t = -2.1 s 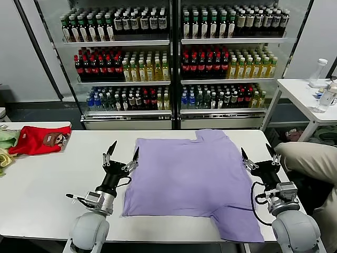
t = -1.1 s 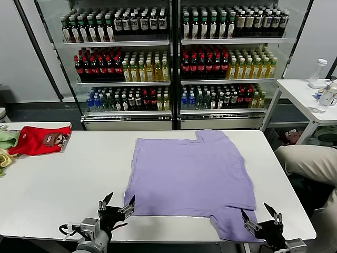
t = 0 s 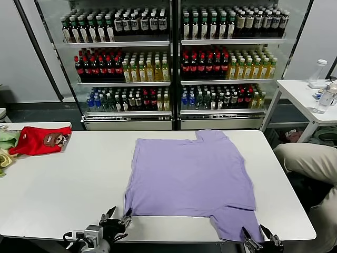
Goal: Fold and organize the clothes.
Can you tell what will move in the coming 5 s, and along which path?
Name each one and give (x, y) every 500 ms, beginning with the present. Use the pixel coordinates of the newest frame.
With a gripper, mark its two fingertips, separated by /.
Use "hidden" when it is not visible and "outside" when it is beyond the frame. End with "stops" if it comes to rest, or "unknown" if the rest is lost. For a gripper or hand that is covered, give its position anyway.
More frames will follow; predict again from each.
purple T-shirt: (193, 182) (192, 182) (187, 186) (182, 185) (180, 177) (181, 175) stops
robot's left gripper: (116, 210)/(130, 211) (123, 211)/(125, 211) (112, 216)/(113, 216) (105, 210)/(107, 210) (112, 190)/(114, 190) (117, 179)/(118, 179) (121, 174)/(122, 174) (113, 174)/(122, 174) (102, 185)/(122, 186) (107, 191)/(122, 192) (115, 195)/(119, 195)
robot's right gripper: (257, 230)/(245, 232) (250, 224)/(248, 224) (249, 222)/(247, 223) (245, 206)/(244, 206) (242, 187)/(240, 187) (237, 180)/(235, 180) (232, 175)/(231, 175) (233, 175)/(223, 177) (246, 186)/(225, 190) (241, 194)/(229, 196) (238, 198)/(236, 198)

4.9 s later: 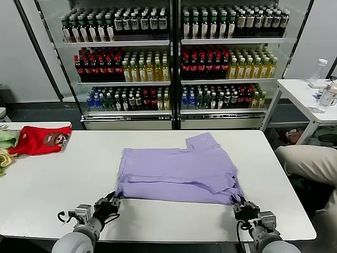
purple T-shirt: (181, 173) (179, 178) (178, 187) (177, 195) stops
robot's left gripper: (115, 195)/(121, 195) (108, 200)/(109, 200) (102, 212)/(104, 212) (93, 193)/(107, 195) (102, 171)/(121, 174) (103, 165)/(120, 167) (105, 165)/(122, 167) (106, 163)/(122, 165) (110, 164)/(121, 166) (118, 167)/(120, 167) (114, 163)/(115, 163)
robot's right gripper: (237, 197)/(234, 198) (241, 205)/(239, 206) (243, 215)/(238, 216) (248, 180)/(229, 183) (230, 149)/(211, 151) (220, 141)/(202, 143) (216, 145)/(199, 146) (216, 147)/(199, 148) (212, 148)/(201, 149) (208, 147)/(206, 147) (215, 147)/(214, 147)

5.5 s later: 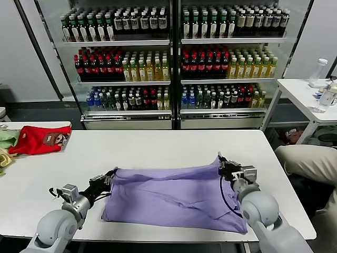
purple T-shirt: (175, 198) (175, 201) (177, 204) (178, 204) (178, 204) (178, 204) (178, 204) (174, 204) (152, 204) (119, 201) (123, 201)
robot's left gripper: (116, 170)/(117, 171) (114, 177)/(115, 178) (114, 185)/(115, 185) (115, 190)/(116, 190) (108, 191)/(113, 192) (100, 194)/(117, 195) (103, 201)/(119, 200) (111, 202)/(114, 202) (74, 191)/(76, 191) (48, 174)/(50, 174) (115, 174)/(117, 175)
robot's right gripper: (220, 158)/(219, 159) (226, 168)/(224, 168) (229, 179)/(227, 179) (230, 184)/(229, 185) (235, 187)/(227, 188) (248, 187)/(227, 190) (251, 190)/(227, 193) stops

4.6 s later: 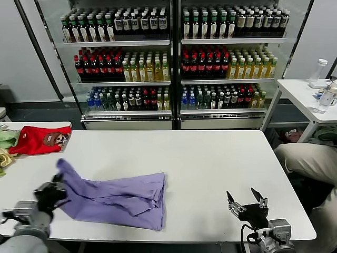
purple T-shirt: (113, 200) (126, 201) (133, 201) (134, 201) (135, 201) (135, 201) (136, 201) (125, 199) (91, 191) (91, 187) (146, 194)
robot's left gripper: (62, 173)/(64, 173) (123, 175)/(125, 176) (146, 178)/(148, 178) (134, 167)/(149, 170) (96, 186)/(118, 186) (95, 196)/(114, 193) (104, 196)/(116, 193) (106, 191)/(108, 191) (60, 173)/(62, 173) (88, 166)/(89, 167) (156, 166)/(163, 167)

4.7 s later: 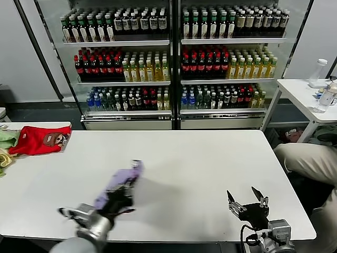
purple T-shirt: (118, 189) (164, 197) (164, 197) (164, 197) (163, 197) (163, 197) (163, 196) (171, 195) (180, 189) (190, 189) (198, 190)
robot's left gripper: (131, 176)/(133, 176) (157, 154)/(169, 156) (120, 145)/(144, 150) (103, 149)/(128, 154) (104, 153)/(128, 158) (106, 155)/(130, 159) (104, 155)/(129, 160) (106, 157)/(131, 162) (109, 159)/(134, 165) (117, 162)/(141, 168) (120, 164)/(144, 169)
robot's right gripper: (251, 189)/(227, 193) (254, 187)/(229, 191) (241, 184)/(219, 188) (203, 184)/(182, 189) (194, 188)/(172, 191) (188, 190)/(171, 192) (184, 191)/(180, 191) (195, 187)/(193, 187) (200, 176)/(198, 176) (214, 177)/(212, 177) (233, 179)/(224, 179)

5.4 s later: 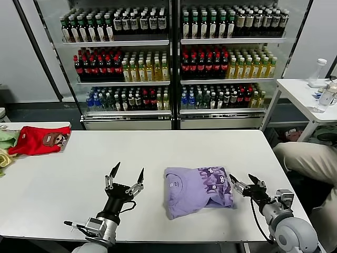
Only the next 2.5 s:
robot's left gripper: (119, 165)/(143, 170) (114, 161)/(138, 167) (106, 149)/(131, 155) (103, 145)/(127, 151) (99, 145)/(124, 150) (104, 142)/(127, 148)
robot's right gripper: (247, 176)/(229, 176) (245, 165)/(224, 169) (247, 152)/(225, 157) (258, 145)/(235, 152) (266, 143)/(243, 149) (268, 140)/(244, 146)

